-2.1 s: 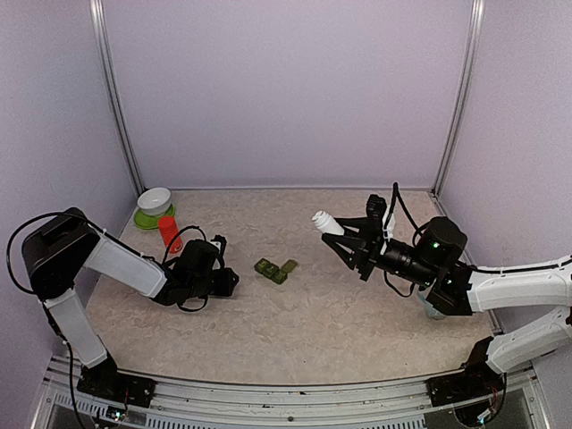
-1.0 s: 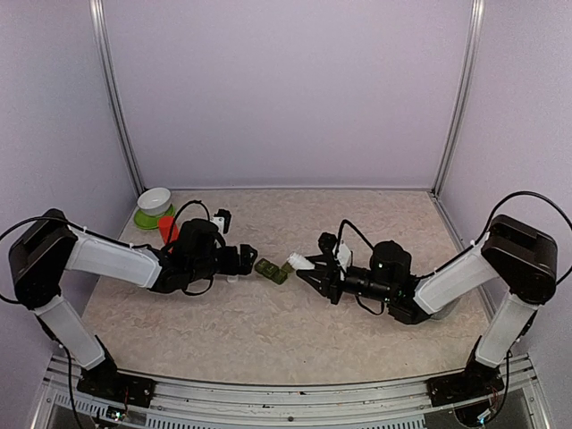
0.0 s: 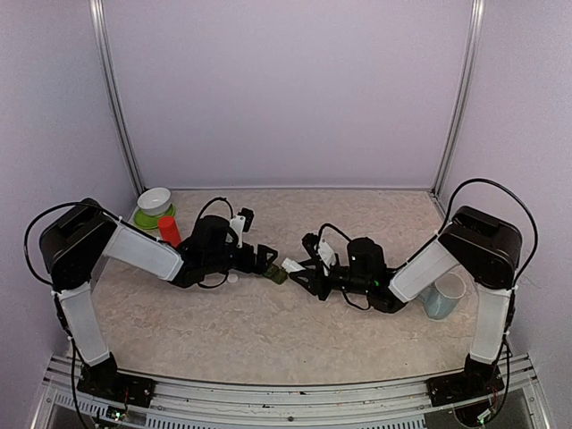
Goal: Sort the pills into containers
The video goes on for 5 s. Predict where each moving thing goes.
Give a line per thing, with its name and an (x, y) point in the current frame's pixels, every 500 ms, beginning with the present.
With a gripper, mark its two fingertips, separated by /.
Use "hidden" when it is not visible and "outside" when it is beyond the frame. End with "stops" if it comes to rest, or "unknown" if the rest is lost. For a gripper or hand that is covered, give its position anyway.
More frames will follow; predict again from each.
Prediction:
robot's left gripper: (249, 247)/(276, 254) (248, 251)/(274, 257) (249, 254)/(274, 260) (250, 256)/(274, 262) stops

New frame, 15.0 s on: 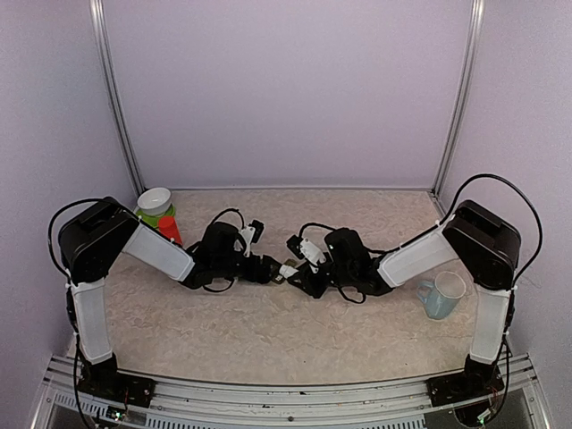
white pill bottle: (290, 273) (290, 272) (294, 273) (304, 261) (357, 199) (353, 203) (350, 207) (347, 212) (344, 213) (340, 216) (336, 221)
robot's left gripper: (259, 261)/(281, 268) (255, 262)/(278, 268) (253, 260)/(276, 265) (244, 238)/(269, 241) (223, 242)/(252, 243) (216, 269)/(242, 273) (223, 276)/(244, 282) (225, 278)/(243, 284) (229, 279)/(239, 282) (237, 275)/(246, 277) (267, 232)/(274, 234)
robot's right gripper: (289, 281)/(295, 273) (288, 280)/(294, 273) (291, 282)/(297, 274) (298, 271)/(304, 262) (349, 207)/(358, 196) (345, 214)/(355, 203) (341, 220)/(350, 209) (340, 221)/(349, 210) (340, 221)/(349, 210) (335, 225)/(344, 214) (328, 232)/(336, 220)

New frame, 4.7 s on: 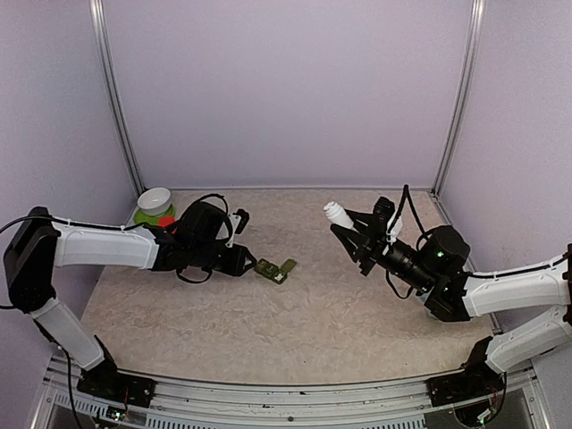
white pill bottle: (339, 217) (334, 222) (331, 226) (331, 223) (329, 223) (328, 225) (328, 231) (327, 236) (325, 235) stops
small white bottle cap: hidden hidden (305, 210) (314, 211) (317, 212) (319, 215) (319, 222) (318, 227) (316, 226) (316, 224) (316, 222)
robot's left gripper: (246, 261)/(254, 263) (278, 219)/(284, 220) (303, 209)/(306, 209) (312, 208)/(314, 207) (315, 212)/(317, 211) (317, 212)/(319, 210) (316, 221)/(320, 219) (314, 229)/(318, 227) (314, 225)/(317, 223) (314, 224)/(316, 224) (315, 226)/(315, 231)
robot's right gripper: (332, 226)/(341, 215) (326, 235)/(333, 223) (325, 235)/(333, 223) (325, 232)/(333, 221) (323, 235)/(331, 223) (321, 231)/(329, 220) (322, 237)/(331, 226) (320, 244)/(329, 232) (317, 242)/(327, 230) stops

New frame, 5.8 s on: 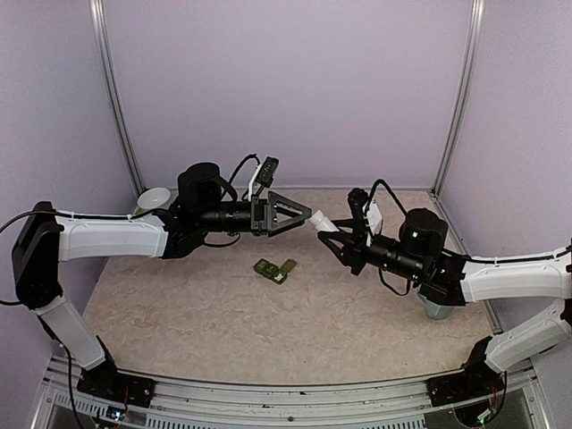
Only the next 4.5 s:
white pill bottle: (325, 226) (317, 229) (305, 233) (301, 236) (306, 234) (308, 233) stops
small white bottle cap: (316, 217) (309, 221) (296, 225) (291, 229) (297, 227) (299, 226) (299, 226) (299, 225) stops
robot's left gripper: (304, 220)/(310, 213) (306, 222)/(312, 215) (303, 218)/(311, 212) (296, 216)/(308, 209) (296, 216)/(306, 209) (292, 217)/(304, 208) (295, 224)/(302, 218) (298, 221)/(302, 218) stops
robot's right gripper: (320, 234)/(328, 226) (311, 236)/(319, 227) (297, 242)/(305, 232) (299, 241)/(307, 232) (303, 239)/(311, 230) (304, 237)/(313, 227) (303, 240)/(312, 229) (302, 239)/(311, 229) (299, 237)/(307, 230) (300, 235)/(305, 230)

